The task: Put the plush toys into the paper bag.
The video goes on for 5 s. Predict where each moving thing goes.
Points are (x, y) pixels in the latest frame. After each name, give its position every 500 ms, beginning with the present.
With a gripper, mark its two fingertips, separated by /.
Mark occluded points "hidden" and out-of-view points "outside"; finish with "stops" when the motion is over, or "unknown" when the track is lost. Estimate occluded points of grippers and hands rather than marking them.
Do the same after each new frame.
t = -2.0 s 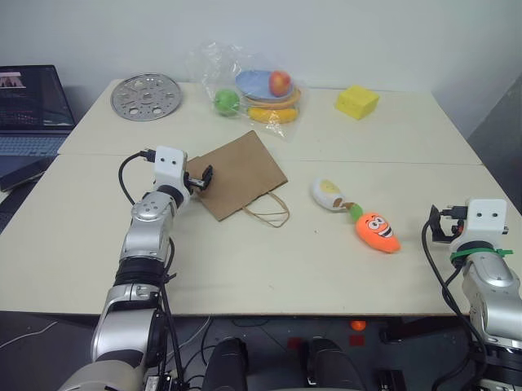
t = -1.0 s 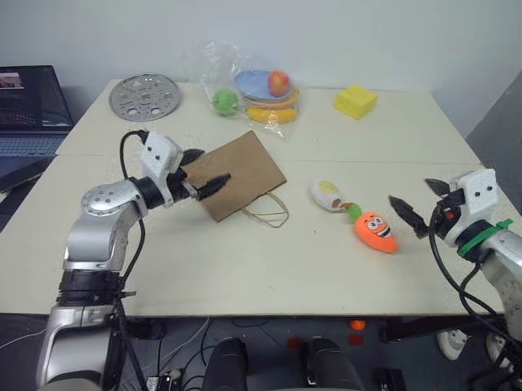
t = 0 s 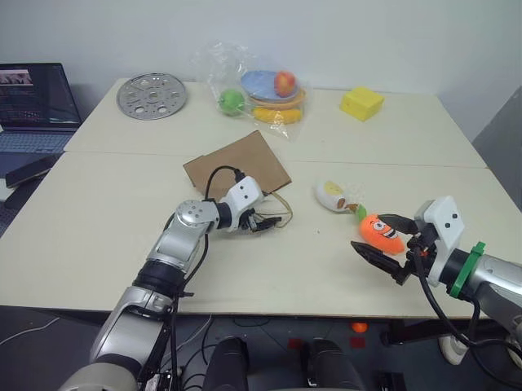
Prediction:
brown paper bag: (238, 175) (238, 175) (238, 177) (235, 182) (232, 174) (230, 168) (234, 174) stops
orange carrot plush toy: (375, 230) (375, 230) (375, 230) (375, 230) (375, 230) (375, 230) (375, 230) (375, 230) (375, 230) (374, 227) (364, 215)
left gripper: (268, 194)/(282, 218) (272, 201)/(275, 204) (255, 172)/(257, 175) (260, 161)/(261, 165) (233, 98)/(236, 102) (216, 57)/(219, 61) (231, 111)/(233, 115) (242, 130)/(244, 134) (248, 138)/(250, 142) (251, 141)/(253, 145) (252, 141)/(254, 145)
right gripper: (351, 242)/(377, 216) (348, 237)/(375, 211) (291, 201)/(298, 193) (250, 198)/(253, 195) (254, 209)/(257, 205) (257, 213)/(261, 210) (263, 201)/(266, 197) (292, 200)/(303, 194) (365, 237)/(396, 223) (376, 244)/(394, 232) (374, 229)/(380, 224)

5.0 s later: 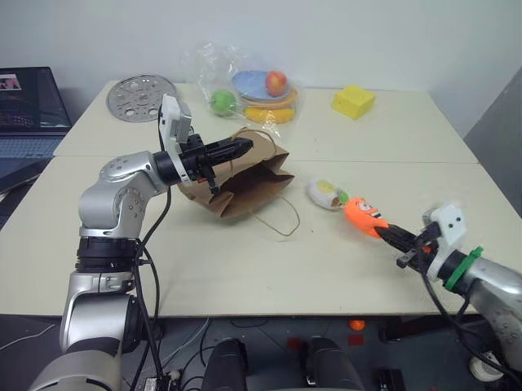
orange carrot plush toy: (364, 215) (294, 189) (253, 181) (250, 181) (247, 181) stops
white and yellow egg plush toy: (329, 195) hidden hidden hidden (329, 195) (329, 195) (324, 193) (281, 182) (260, 178) (253, 191) (252, 204)
left gripper: (252, 141)/(254, 145) (259, 139)/(260, 143) (264, 140)/(265, 144) (265, 143)/(266, 147) (266, 147)/(268, 151) (266, 147)/(268, 151) (266, 147)/(268, 151) (267, 146)/(268, 151) (269, 149)/(270, 153) (271, 151)/(272, 155) (271, 152)/(273, 156)
right gripper: (374, 229)/(380, 224) (305, 202)/(310, 196) (272, 188)/(281, 181) (288, 187)/(307, 175) (303, 187)/(334, 169) (321, 209)/(343, 195) (328, 204)/(333, 199) (289, 194)/(294, 189) (263, 186)/(269, 174) (263, 194)/(276, 175) (277, 206)/(299, 191)

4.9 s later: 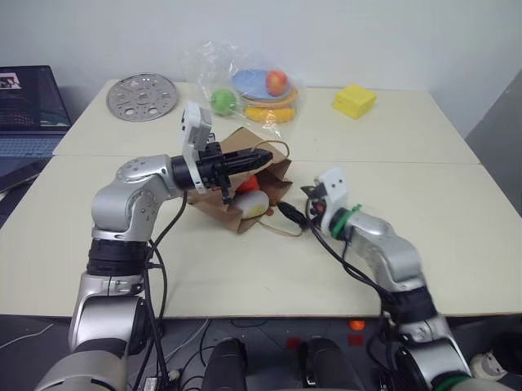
brown paper bag: (241, 181) (241, 180) (241, 179) (253, 171) (272, 162) (267, 169) stops
left gripper: (272, 152)/(273, 156) (270, 152)/(272, 156) (269, 152)/(271, 156) (274, 128)/(276, 132) (284, 97)/(286, 101) (275, 112)/(277, 116) (215, 125)/(238, 146) (227, 150)/(256, 168) (231, 150)/(261, 168) (217, 154)/(248, 172) (227, 163)/(250, 177)
right gripper: (277, 204)/(300, 188) (280, 211)/(294, 201) (283, 218)/(288, 213) (295, 185)/(298, 183) (305, 144)/(308, 141) (291, 143)/(294, 139) (278, 154)/(304, 118) (289, 171)/(316, 136) (294, 186)/(320, 152) (292, 190)/(318, 156) (292, 193)/(318, 159)

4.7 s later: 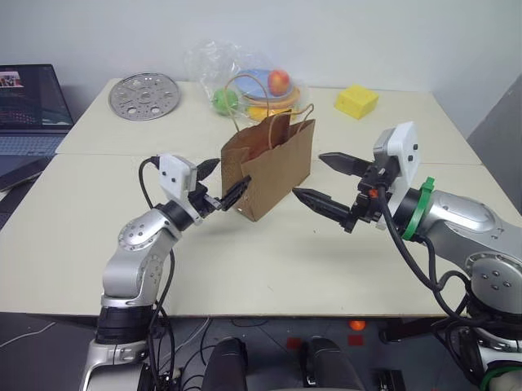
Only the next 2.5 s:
brown paper bag: (268, 166) (270, 167) (273, 167) (290, 162) (319, 174) (329, 202)
left gripper: (220, 160)/(250, 177) (232, 166)/(250, 176) (243, 172)/(250, 176) (258, 164)/(262, 167) (280, 167)/(283, 171) (290, 192)/(292, 195)
right gripper: (292, 190)/(319, 156) (292, 195)/(318, 160) (291, 199)/(317, 164) (315, 201)/(337, 161) (356, 194)/(379, 152) (364, 198)/(389, 160)

